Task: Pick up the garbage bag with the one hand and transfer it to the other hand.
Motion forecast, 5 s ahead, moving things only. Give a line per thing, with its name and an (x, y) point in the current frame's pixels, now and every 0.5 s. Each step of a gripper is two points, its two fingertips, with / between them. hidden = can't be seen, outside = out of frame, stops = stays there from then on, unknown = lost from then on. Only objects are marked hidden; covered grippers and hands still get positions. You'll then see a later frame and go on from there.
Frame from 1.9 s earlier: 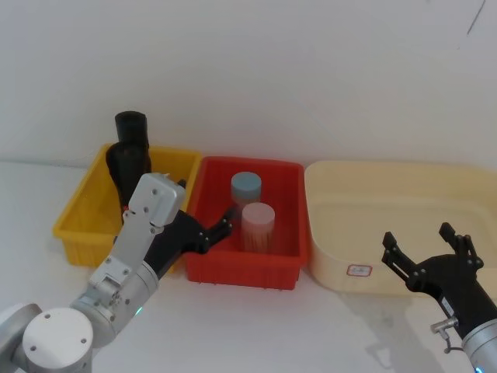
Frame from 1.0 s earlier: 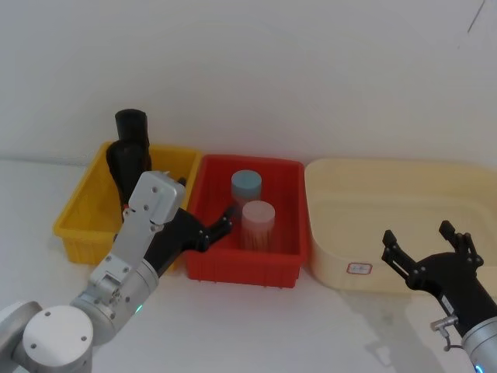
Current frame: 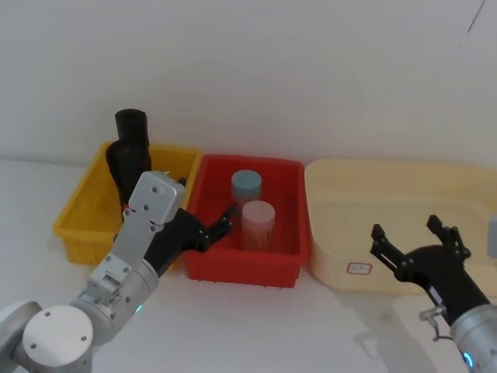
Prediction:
toothpick jar with pink lid: (258, 228) (258, 228) (258, 228) (258, 228) (258, 228) (258, 228) (258, 228) (258, 228) (258, 228) (259, 226) (264, 212)
robot's right gripper: (378, 242)/(431, 233) (338, 204)/(387, 191) (299, 182)/(342, 164) (270, 187)/(309, 168) (257, 203)/(293, 183) (251, 217)/(284, 197) (247, 230)/(280, 210) (249, 237)/(281, 217) (247, 236)/(276, 218) (249, 234)/(271, 220) (250, 232)/(272, 219)

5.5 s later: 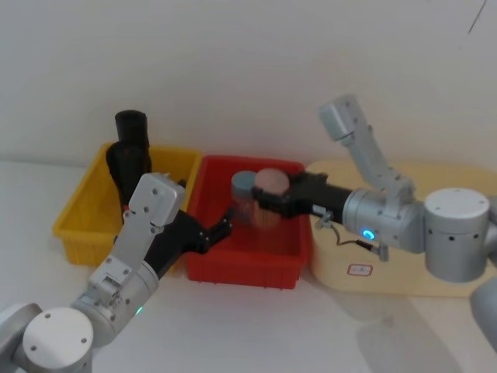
toothpick jar with pink lid: (269, 198) (312, 148) (381, 133) (378, 187) (374, 223) (371, 227) stops
robot's left gripper: (198, 185)/(242, 214) (198, 185)/(242, 214) (198, 185)/(242, 214) (198, 185)/(242, 214) (198, 185)/(242, 214) (198, 185)/(242, 214) (196, 184)/(241, 213) (160, 188)/(206, 213) (97, 199)/(143, 221) (79, 200)/(123, 222) (99, 197)/(139, 220)
robot's right gripper: (261, 201)/(285, 187) (306, 151)/(335, 137) (370, 138)/(403, 128) (388, 180)/(418, 175) (376, 209)/(418, 205) (374, 216)/(416, 213) (380, 203)/(424, 199) (395, 183)/(444, 176) (401, 175)/(452, 168) (403, 173)/(455, 166) (404, 172)/(456, 164)

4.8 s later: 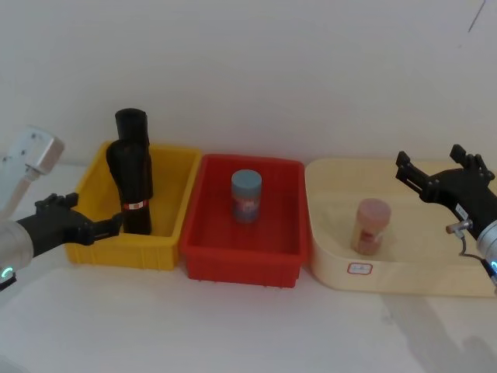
black garbage bag roll: (132, 187) (132, 187) (132, 187) (132, 187) (132, 187) (132, 187) (132, 187) (132, 188) (149, 176) (174, 143) (198, 130)
robot's left gripper: (89, 199)/(131, 221) (107, 193)/(146, 215) (121, 189)/(158, 211) (129, 190)/(166, 210) (137, 192)/(164, 207) (142, 195)/(159, 204) (144, 195)/(158, 204) (143, 195)/(158, 204) (162, 185)/(176, 194) (192, 150)/(205, 159) (213, 139)/(224, 150)

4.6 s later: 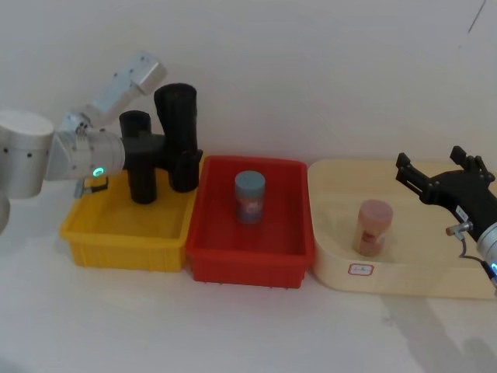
black garbage bag roll: (179, 136) (203, 128) (226, 131) (246, 133) stops
robot's left gripper: (196, 146)/(208, 156) (220, 140)/(230, 151) (255, 144)/(263, 155) (263, 146)/(271, 158) stops
robot's right gripper: (404, 172)/(456, 164) (401, 167)/(453, 158) (375, 151)/(424, 135) (332, 138)/(375, 115) (312, 137)/(353, 115) (284, 133)/(322, 113) (261, 128)/(298, 108) (246, 126)/(282, 106) (237, 126)/(272, 108) (230, 126)/(265, 109) (222, 126)/(256, 108)

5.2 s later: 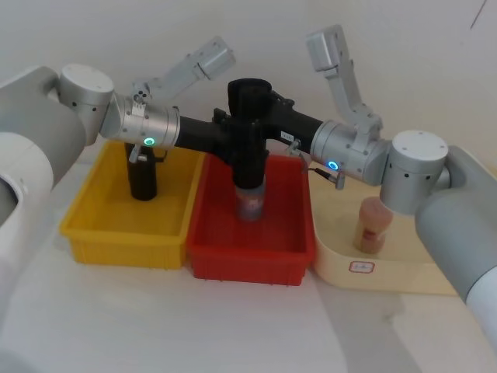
black garbage bag roll: (249, 133) (248, 132) (246, 133) (245, 133) (245, 133) (245, 133) (245, 133) (245, 133) (246, 133) (249, 128) (258, 116)
robot's left gripper: (266, 147)/(273, 159) (266, 147)/(273, 159) (266, 147)/(273, 159) (266, 147)/(273, 159) (266, 147)/(273, 159) (266, 147)/(273, 159) (266, 147)/(273, 159) (266, 147)/(273, 159) (265, 145)/(276, 162) (261, 139)/(279, 168) (261, 139)/(279, 168)
robot's right gripper: (219, 126)/(253, 107) (216, 124)/(248, 106) (218, 121)/(242, 108) (220, 120)/(240, 108) (219, 119)/(239, 109) (219, 119)/(239, 109) (219, 119)/(239, 109) (220, 119)/(239, 109) (219, 119)/(239, 109) (221, 118)/(241, 107) (230, 102)/(252, 89)

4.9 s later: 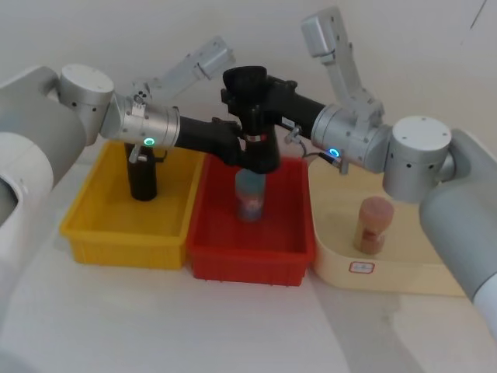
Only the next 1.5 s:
black garbage bag roll: (255, 119) (271, 103) (306, 102) (346, 153)
robot's right gripper: (228, 106)/(249, 93) (245, 93)/(268, 78) (280, 91)/(305, 77) (328, 95)/(360, 80)

